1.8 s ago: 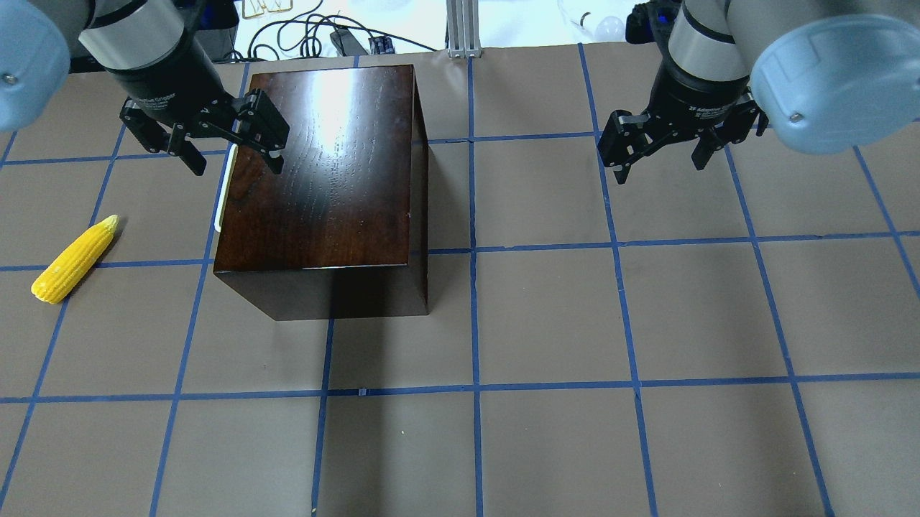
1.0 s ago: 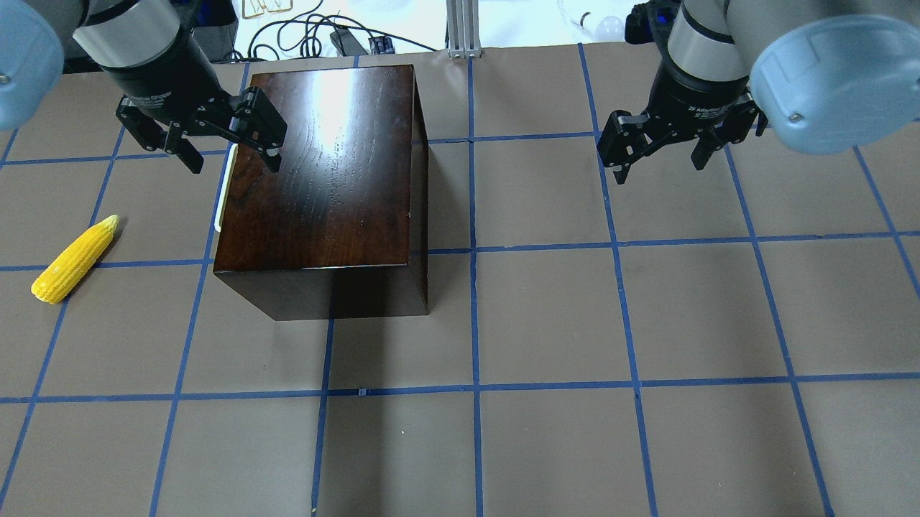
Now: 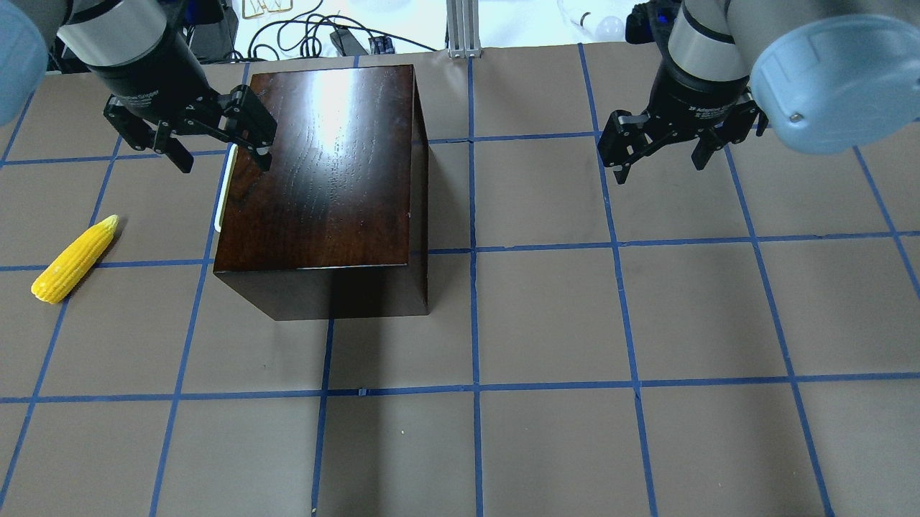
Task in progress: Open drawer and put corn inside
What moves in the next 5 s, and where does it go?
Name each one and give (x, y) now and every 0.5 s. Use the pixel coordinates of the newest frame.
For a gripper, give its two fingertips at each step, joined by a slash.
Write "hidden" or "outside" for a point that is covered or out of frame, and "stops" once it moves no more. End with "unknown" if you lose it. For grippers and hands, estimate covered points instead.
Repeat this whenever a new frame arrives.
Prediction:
robot's left gripper: (194, 167)/(266, 165) (190, 165)/(262, 162) (144, 161)/(215, 152) (92, 164)/(158, 155) (80, 169)/(138, 161) (90, 184)/(140, 174) (122, 189)/(165, 177) (155, 196)/(193, 181) (174, 198)/(210, 182) (190, 196)/(226, 182) (198, 200)/(233, 187)

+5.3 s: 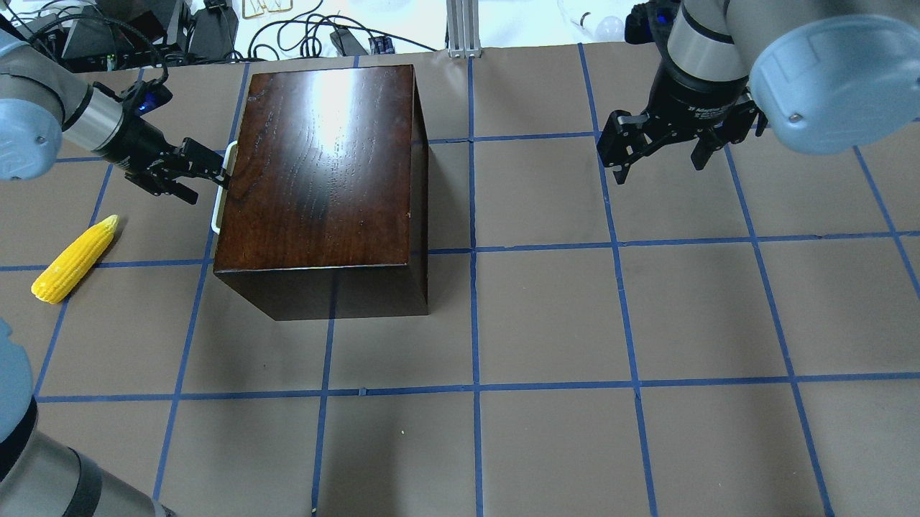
wooden drawer with white handle: (298, 190) (297, 190) (292, 190) (287, 190) (285, 190) (282, 190) (278, 190) (273, 191) (264, 191) (248, 192) (235, 192)
robot's left gripper: (198, 199)/(234, 187) (197, 198)/(233, 186) (191, 197)/(228, 187) (187, 193)/(224, 183) (184, 192)/(222, 182) (181, 192)/(219, 182) (174, 195)/(213, 187) (171, 194)/(209, 187) (161, 189)/(200, 184) (143, 191)/(182, 188) (133, 192)/(173, 191)

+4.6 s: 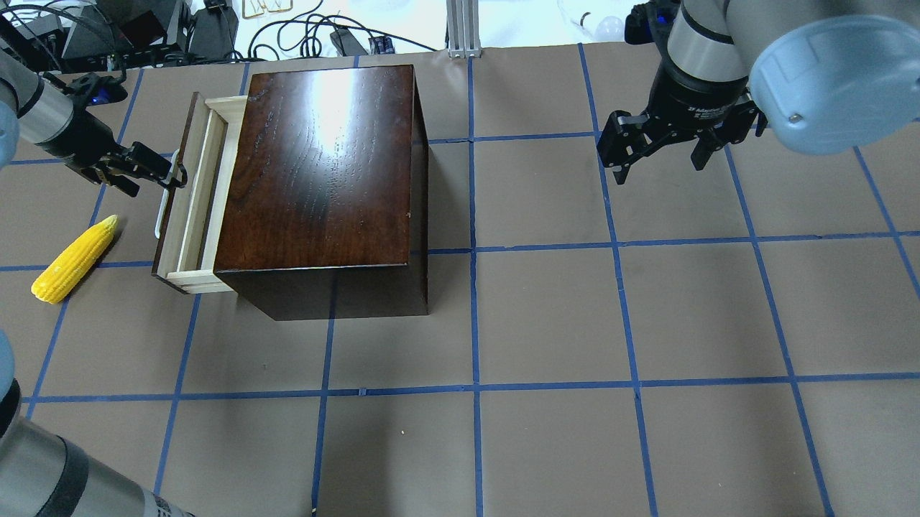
yellow corn cob: (75, 260) (75, 260) (75, 260) (75, 260) (75, 260) (75, 260) (75, 260) (75, 260) (75, 260) (74, 260) (53, 240)
wooden drawer with white handle: (243, 192) (233, 192) (223, 193) stops
robot's left gripper: (138, 192)/(178, 189) (133, 191)/(172, 191) (115, 188)/(155, 190) (108, 187)/(148, 188) (63, 185)/(106, 186) (9, 206)/(47, 214) (13, 221)/(42, 237) (36, 236)/(60, 254) (54, 248)/(77, 265) (68, 257)/(82, 268) (55, 243)/(66, 251)

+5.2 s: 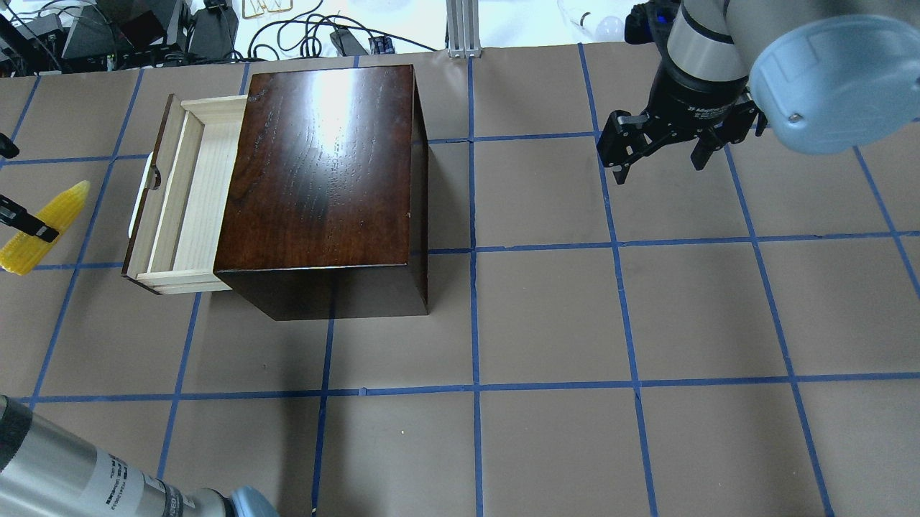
yellow corn cob: (43, 230) (39, 188) (63, 156) (123, 149) (161, 154) (184, 161) (193, 167) (202, 173) stops
robot's left gripper: (40, 229)/(54, 237) (25, 189)/(38, 193) (60, 157)/(75, 159) (126, 150)/(142, 149) (163, 166)/(178, 164) (182, 167)/(197, 165) (201, 168)/(213, 166) (190, 169)/(224, 163) (172, 159)/(221, 150) (165, 136)/(220, 127) (202, 123)/(265, 120)

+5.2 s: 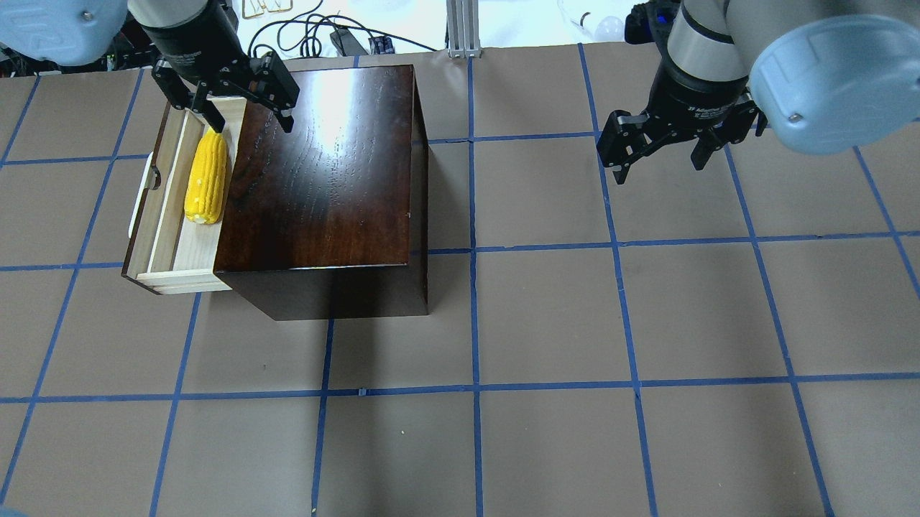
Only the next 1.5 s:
robot's left gripper: (225, 129)/(288, 128) (258, 149)/(322, 150) stops

